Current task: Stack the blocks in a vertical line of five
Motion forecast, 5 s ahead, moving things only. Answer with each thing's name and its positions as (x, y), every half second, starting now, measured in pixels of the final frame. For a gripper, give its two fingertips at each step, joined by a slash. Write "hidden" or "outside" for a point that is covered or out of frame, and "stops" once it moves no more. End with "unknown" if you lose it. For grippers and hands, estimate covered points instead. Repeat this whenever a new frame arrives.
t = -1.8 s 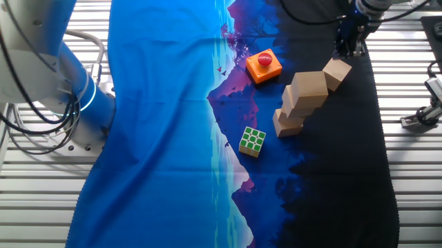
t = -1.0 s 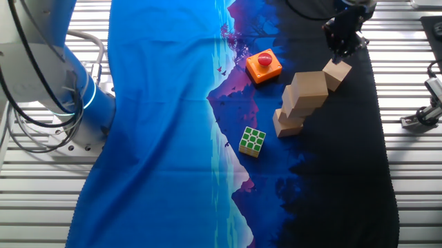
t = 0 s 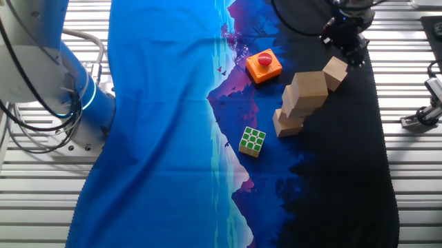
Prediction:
wooden block: (334, 74) (334, 74) (335, 74) (336, 74) (334, 74) (334, 74) (333, 74) (335, 70) (338, 60) (329, 50) (320, 47)
robot gripper: (327, 48)/(349, 68) (328, 48)/(353, 71) (329, 48)/(354, 72) (327, 50)/(355, 71) (325, 55)/(352, 76) (324, 59)/(350, 79) (327, 61)/(346, 76) (329, 55)/(349, 72) (332, 44)/(351, 64) (325, 34)/(341, 56) (314, 30)/(331, 53)

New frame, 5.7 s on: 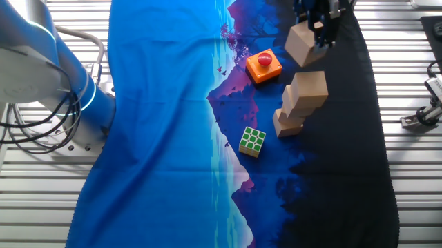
wooden block: (306, 44) (304, 49) (305, 55) (308, 62) (311, 68) (314, 73) (319, 70) (319, 72) (318, 73) stops
robot gripper: (300, 25)/(316, 49) (299, 30)/(312, 58) (300, 35)/(311, 66) (304, 42)/(313, 73) (308, 48)/(315, 80) (312, 53)/(318, 87) (317, 50)/(323, 84) (317, 52)/(323, 86) (316, 54)/(322, 88) (314, 56)/(320, 90) (314, 56)/(320, 90)

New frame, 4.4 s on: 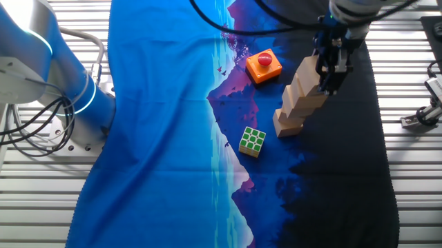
wooden block: (316, 75) (316, 76) (316, 76) (316, 76) (317, 74) (317, 73) (317, 72) (317, 73) (316, 73) (316, 73) (315, 59)
robot gripper: (314, 56)/(320, 90) (314, 56)/(320, 90) (314, 56)/(320, 90) (314, 56)/(320, 90) (315, 52)/(322, 90) (316, 47)/(325, 89) (316, 45)/(325, 89) (316, 45)/(325, 89) (316, 45)/(325, 89) (316, 45)/(325, 89) (311, 24)/(320, 53)

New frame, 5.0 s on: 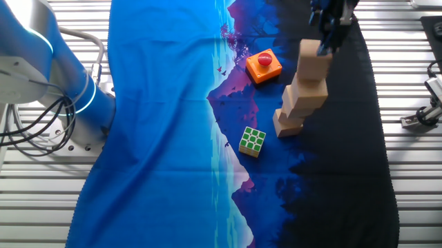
orange box with red button: (263, 68) (258, 59) stops
robot gripper: (311, 24)/(320, 53) (312, 27)/(318, 41) (315, 30)/(321, 43) (318, 33)/(323, 44) (316, 35)/(325, 49) (308, 35)/(326, 60) (300, 37)/(326, 69) (294, 43)/(326, 72) (296, 52)/(328, 77) (298, 62)/(329, 88) (298, 67)/(328, 92)

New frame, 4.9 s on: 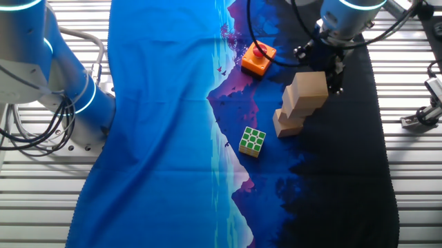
wooden block: hidden hidden hidden hidden hidden (305, 79) (308, 62) (313, 52) (311, 48) (305, 56) (308, 63)
robot gripper: (298, 65)/(329, 91) (298, 72)/(326, 96) (298, 75)/(323, 97) (299, 76)/(321, 97) (300, 75)/(320, 95) (303, 66)/(320, 86) (308, 45)/(323, 68) (314, 31)/(330, 56) (314, 25)/(329, 54) (308, 32)/(321, 64) (313, 40)/(324, 72)

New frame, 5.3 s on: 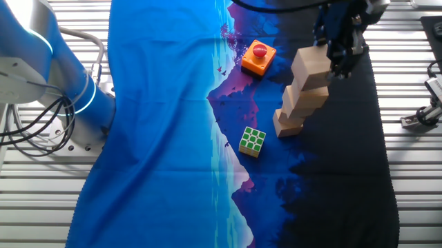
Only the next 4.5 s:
wooden block: (312, 68) (315, 70) (318, 72) (320, 74) (319, 76) stops
robot gripper: (316, 45)/(329, 76) (319, 48)/(331, 79) (321, 51)/(333, 82) (324, 53)/(334, 85) (320, 52)/(334, 89) (316, 51)/(333, 92) (314, 45)/(333, 88) (312, 36)/(330, 78) (308, 33)/(323, 69) (299, 36)/(307, 52)

